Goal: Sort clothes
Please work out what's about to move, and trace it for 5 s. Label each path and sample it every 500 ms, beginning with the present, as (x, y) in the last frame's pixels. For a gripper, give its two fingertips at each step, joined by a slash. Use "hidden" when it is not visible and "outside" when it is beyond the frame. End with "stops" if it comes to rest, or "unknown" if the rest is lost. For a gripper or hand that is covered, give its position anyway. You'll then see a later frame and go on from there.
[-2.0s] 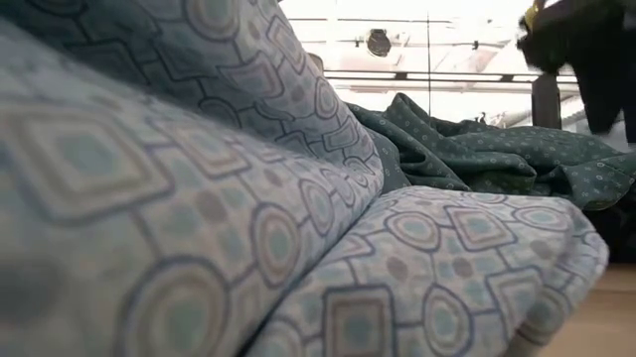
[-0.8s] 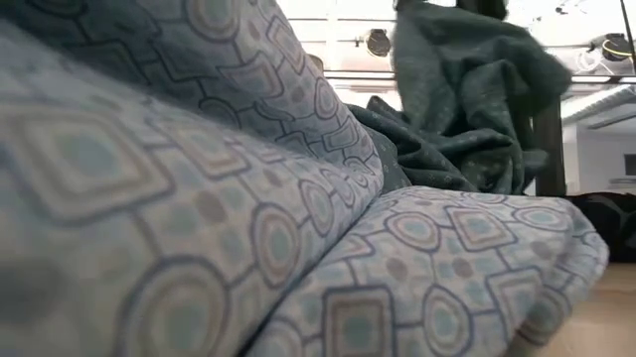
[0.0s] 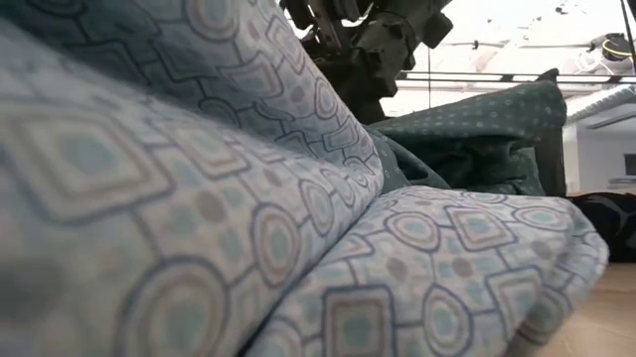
dark green dotted shirt: (445, 159) (449, 161) (449, 161) (430, 163) (411, 166) (444, 170) (475, 144) (402, 69) (347, 42) (297, 27) (273, 55)
robot's right gripper: (306, 150)/(306, 150) (320, 99)/(334, 122) (393, 94)/(418, 130) (369, 185)/(388, 199) (355, 281)/(375, 280) (373, 277)/(376, 277) (429, 164)/(431, 166) (403, 8)/(406, 14) outside outside (250, 32)/(252, 37)

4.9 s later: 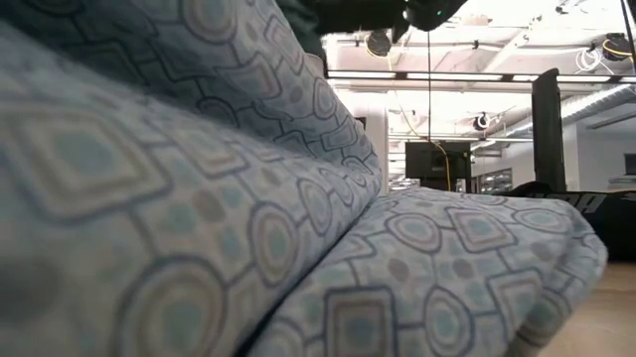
light blue geometric-patterned shirt: (243, 198) (243, 198) (243, 198) (243, 198) (243, 198) (243, 198) (243, 198) (243, 198) (243, 198) (247, 197) (256, 193)
robot's left gripper: outside outside outside outside outside outside outside (140, 63)/(119, 6) (126, 136)/(112, 98) outside outside
robot's right gripper: (254, 17)/(255, 23) (260, 40)/(263, 45) (250, 19)/(257, 39) (261, 16)/(272, 48) outside outside outside/(334, 1) outside/(353, 13) outside/(372, 6) outside outside

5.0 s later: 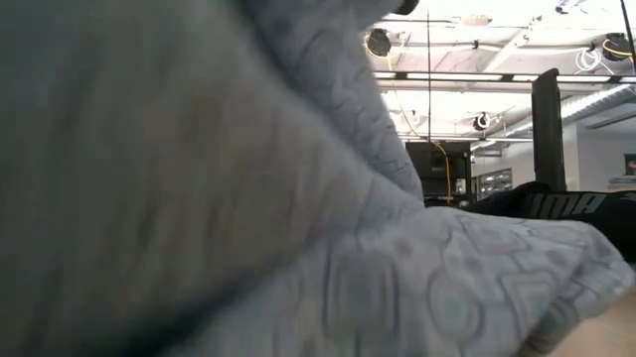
light blue geometric-patterned shirt: (256, 193) (275, 182) (281, 179) (284, 180) (289, 180) (299, 179) (283, 146) (301, 129) (380, 157) (390, 147) (383, 149)
robot's right gripper: outside outside outside outside outside/(108, 87) (49, 101)/(144, 173) outside outside outside outside outside

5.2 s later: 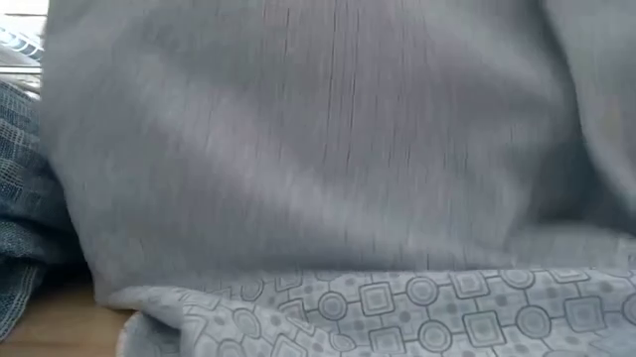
light blue geometric-patterned shirt: (353, 169) (378, 179) (373, 186) (363, 193) (363, 208) (363, 208) (363, 208) (396, 202) (438, 195) (470, 189) (461, 192)
robot's right gripper: outside outside outside outside outside outside outside (560, 252)/(570, 258) (575, 130)/(575, 130) (503, 41)/(503, 41) (392, 102)/(393, 103)

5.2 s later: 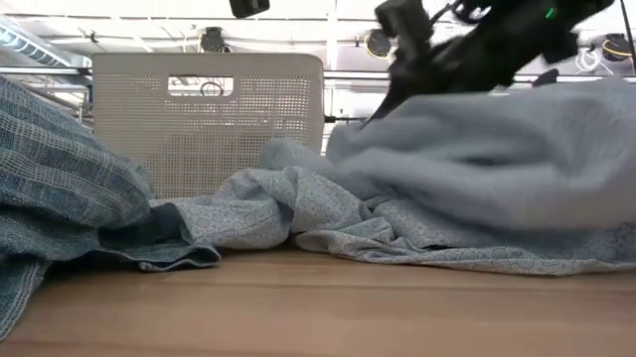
light blue geometric-patterned shirt: (457, 193) (457, 198) (457, 195) (457, 195) (457, 195) (453, 197) (442, 200) (437, 203) (396, 147) (356, 90) (313, 38)
robot's right gripper: (360, 149)/(361, 150) (332, 158)/(351, 197) (358, 52)/(376, 101) (421, 81)/(435, 114) (410, 112)/(423, 144) (379, 144)/(399, 202) (381, 253)/(398, 282) (369, 246)/(371, 250) (352, 186)/(354, 192) (358, 106)/(359, 109) outside

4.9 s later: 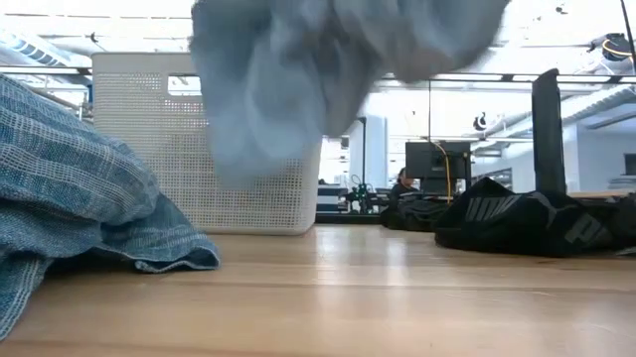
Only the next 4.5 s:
light blue geometric-patterned shirt: (323, 45) (273, 12) (251, 39) (236, 81) (221, 124) hidden hidden hidden hidden hidden
robot's right gripper: outside outside outside (255, 99)/(258, 101) (243, 87)/(250, 94) (265, 48)/(281, 69) outside/(349, 3) outside stops

